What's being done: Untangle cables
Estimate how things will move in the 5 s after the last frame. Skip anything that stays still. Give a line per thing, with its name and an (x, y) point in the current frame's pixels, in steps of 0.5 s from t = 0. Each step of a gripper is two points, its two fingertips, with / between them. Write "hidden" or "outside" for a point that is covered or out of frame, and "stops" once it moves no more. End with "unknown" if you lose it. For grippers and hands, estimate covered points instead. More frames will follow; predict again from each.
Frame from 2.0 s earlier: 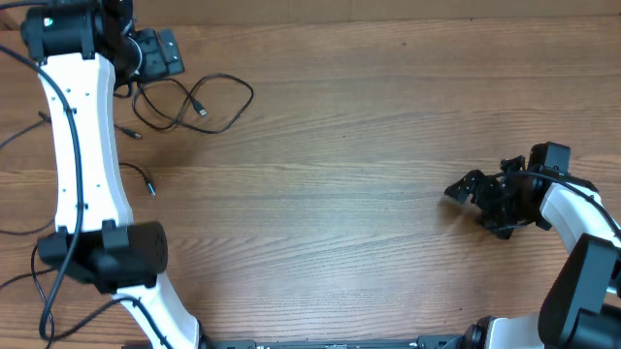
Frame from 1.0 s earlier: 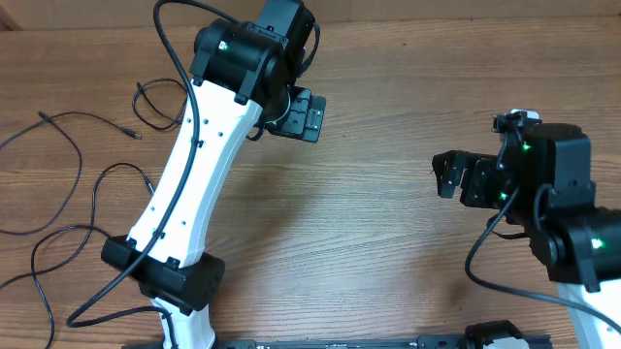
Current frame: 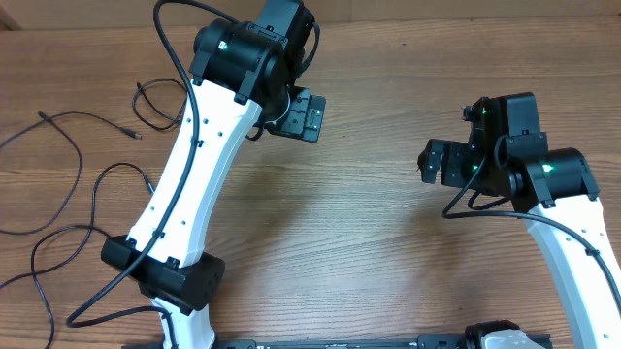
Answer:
robot's left gripper: (254, 120)/(310, 130) (254, 120)/(310, 130) (254, 120)/(310, 130) (254, 138)/(304, 150) (238, 143)/(288, 155) (206, 152)/(261, 169) (191, 156)/(251, 176) (184, 180)/(245, 199) (190, 189)/(246, 204) (197, 201)/(247, 213) (169, 203)/(222, 206)

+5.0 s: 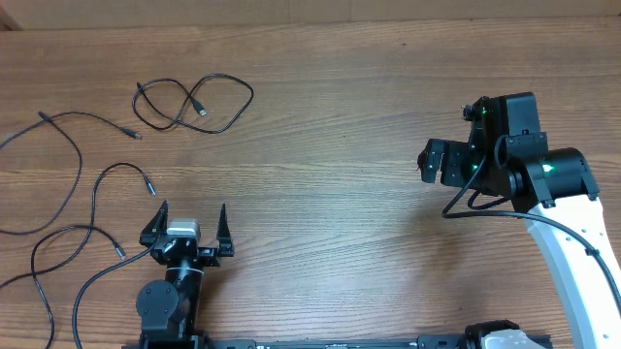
robot's right gripper: (424, 161)/(474, 169) (424, 161)/(474, 169) (424, 161)/(474, 169) (423, 149)/(474, 156) (402, 149)/(444, 135) (408, 201)/(449, 184) (427, 203)/(470, 193) (428, 203)/(472, 193) (428, 203)/(472, 193) (440, 197)/(486, 193) (431, 203)/(484, 189)

